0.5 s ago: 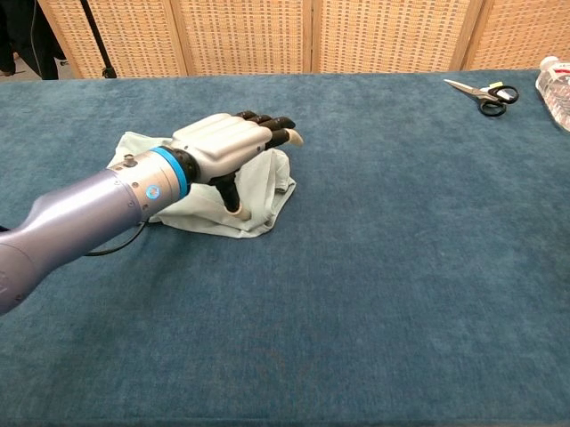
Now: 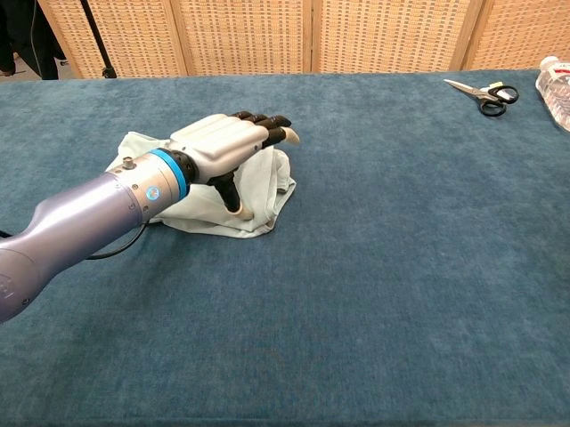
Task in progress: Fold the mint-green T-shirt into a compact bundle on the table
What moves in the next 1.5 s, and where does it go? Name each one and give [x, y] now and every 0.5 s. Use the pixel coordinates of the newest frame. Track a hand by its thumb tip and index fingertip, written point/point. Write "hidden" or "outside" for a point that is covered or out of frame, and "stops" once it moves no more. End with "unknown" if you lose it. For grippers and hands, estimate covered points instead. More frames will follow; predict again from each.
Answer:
five-fingered robot hand: [251, 217]/[297, 142] [218, 188]/[257, 107] [147, 173]/[176, 86] [71, 176]/[91, 86]

